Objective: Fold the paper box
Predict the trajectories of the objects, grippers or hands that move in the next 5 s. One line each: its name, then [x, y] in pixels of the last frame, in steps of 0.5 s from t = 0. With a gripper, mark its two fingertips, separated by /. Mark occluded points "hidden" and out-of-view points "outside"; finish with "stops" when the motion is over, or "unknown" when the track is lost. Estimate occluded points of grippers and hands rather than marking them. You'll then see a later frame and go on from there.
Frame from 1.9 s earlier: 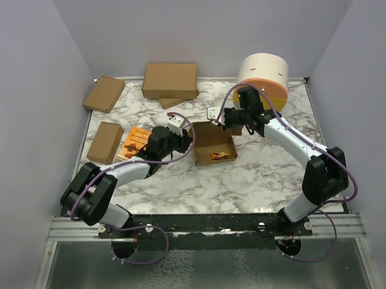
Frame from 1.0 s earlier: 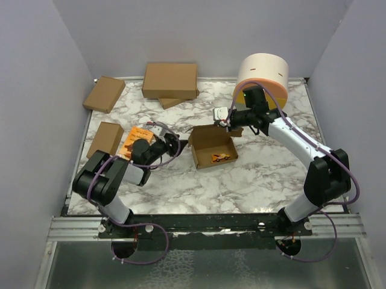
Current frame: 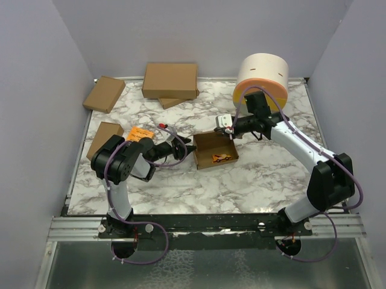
brown cardboard box with flap lid: [215, 149] [216, 147] [216, 145] [216, 144] [216, 142] [215, 141] [213, 140] [212, 141] [212, 143] [213, 145] [214, 148]
robot's left gripper: [192, 140]/[196, 146] [192, 141]/[196, 147] [193, 139]/[197, 146] [194, 138]/[197, 144] [195, 136]/[198, 142] [194, 134]/[196, 139] [194, 136]/[196, 140] [195, 138]/[197, 143] [195, 143]/[197, 148] [196, 145]/[198, 150] [196, 148]/[198, 152]
robot's right gripper: [215, 136]/[214, 131] [229, 136]/[229, 117] [241, 135]/[245, 119] [240, 128]/[240, 127] [241, 128]/[241, 127] [237, 122]/[238, 121] [233, 125]/[234, 124] [231, 125]/[231, 124] [229, 124]/[230, 123] [230, 129]/[231, 128] [230, 132]/[231, 132]

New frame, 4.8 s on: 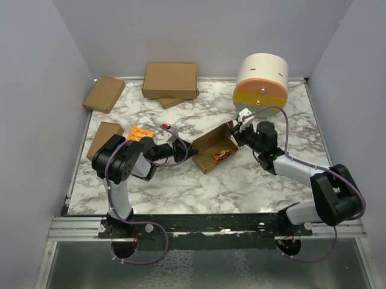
brown cardboard box with flap lid: [214, 147] [215, 151] [214, 151] [214, 152] [214, 154] [213, 156] [213, 155] [214, 155] [214, 157] [215, 157] [216, 154]
robot's left gripper: [196, 146]/[198, 151] [197, 149]/[199, 154] [196, 152]/[198, 157] [196, 152]/[198, 157] [196, 152]/[198, 157] [196, 152]/[198, 157] [195, 156]/[197, 161] [188, 150]/[192, 156] [193, 150]/[198, 153] [203, 147]/[208, 149] [205, 145]/[210, 147]
robot's right gripper: [229, 130]/[230, 129] [231, 136]/[232, 135] [233, 142]/[234, 141] [238, 139]/[241, 135] [230, 121]/[232, 117] [213, 138]/[213, 135] [217, 145]/[218, 143] [219, 149]/[220, 146] [222, 159]/[223, 156] [224, 153]/[225, 148] [237, 167]/[234, 144]

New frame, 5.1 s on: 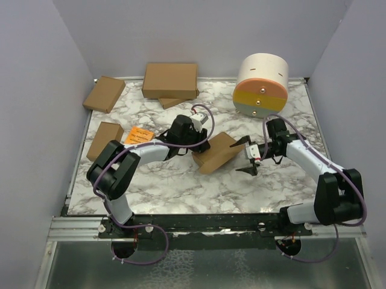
brown cardboard box with flap lid: [217, 153] [218, 152] [218, 151] [212, 142] [206, 132] [215, 128] [217, 127] [219, 127] stops
robot's left gripper: [205, 144]/[210, 147] [206, 143]/[211, 146] [207, 143]/[212, 146] [190, 140]/[197, 143] [166, 137]/[179, 140] [176, 133]/[186, 142] [197, 137]/[204, 143] [199, 137]/[203, 139] [201, 142]/[201, 142] [213, 141]/[213, 141] [199, 142]/[199, 142]
robot's right gripper: [235, 169]/[230, 147] [227, 167]/[220, 150] [222, 158]/[217, 147] [221, 154]/[218, 146] [214, 138]/[215, 127] [216, 134]/[218, 129] [219, 132]/[218, 132] [222, 127]/[220, 128] [223, 127]/[222, 127] stops

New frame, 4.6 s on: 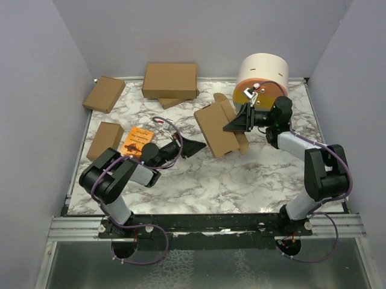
brown cardboard box with flap lid: [221, 127] [221, 127] [221, 127] [222, 127] [223, 127] [225, 126] [226, 126] [223, 127] [220, 128] [215, 129] [215, 132]
robot's left gripper: [205, 143]/[205, 143] [200, 140]/[200, 140] [212, 137]/[212, 137] [193, 153]/[196, 152] [197, 141]/[206, 141] [210, 135]/[216, 136] [210, 135]/[216, 134] [212, 133]/[216, 133] [214, 134]/[216, 134] [207, 136]/[208, 135] [208, 139]/[209, 137]
robot's right gripper: [224, 127]/[223, 128] [224, 126]/[224, 127] [223, 128]/[223, 128] [224, 128]/[224, 128] [224, 128]/[225, 128] [226, 127]/[226, 128] [226, 127]/[226, 128] [225, 128]/[224, 129] [224, 129]/[224, 129] [239, 119]/[241, 116] [227, 130]/[228, 129]

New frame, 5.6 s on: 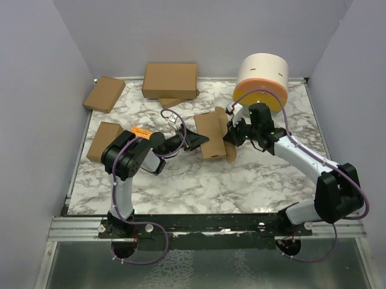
brown cardboard box with flap lid: [215, 135] [213, 131] [214, 133] [216, 136] [216, 138] [213, 128] [213, 123] stops
robot's left gripper: [206, 140]/[208, 137] [206, 135]/[207, 133] [207, 137]/[208, 136] [207, 138]/[207, 136] [207, 141]/[207, 141] [205, 131]/[204, 127] [205, 128]/[202, 121] stops
robot's right gripper: [224, 138]/[224, 138] [222, 148]/[223, 148] [230, 125]/[231, 124] [223, 127]/[224, 126] [244, 125]/[250, 111] [244, 154]/[242, 129] [233, 150]/[230, 134] [227, 148]/[226, 144] [226, 147]/[226, 146] [226, 144]/[226, 143] [224, 144]/[224, 143]

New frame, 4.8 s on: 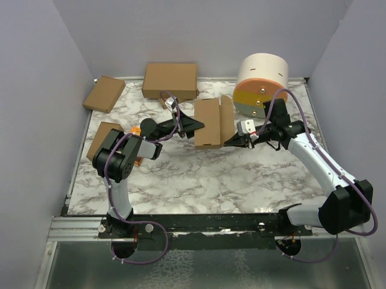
brown cardboard box with flap lid: [213, 123] [213, 122] [210, 120] [211, 122] [212, 123] [212, 124] [211, 127] [209, 134] [208, 149] [207, 158] [207, 160]
robot's left gripper: [205, 128]/[204, 124] [205, 127]/[204, 124] [204, 126]/[203, 123] [204, 128]/[203, 124] [204, 129]/[203, 125] [204, 129]/[203, 126] [203, 131]/[203, 128] [202, 136]/[202, 134] [203, 144]/[206, 146] [198, 157]/[202, 158] [199, 157]/[202, 158]
robot's right gripper: [224, 145]/[224, 144] [222, 144]/[222, 143] [220, 143]/[220, 141] [221, 143]/[220, 135] [239, 128]/[240, 127] [233, 134]/[234, 134] [229, 134]/[230, 134] [244, 130]/[251, 125] [242, 131]/[247, 122] [245, 142]/[248, 134] [240, 154]/[244, 145]

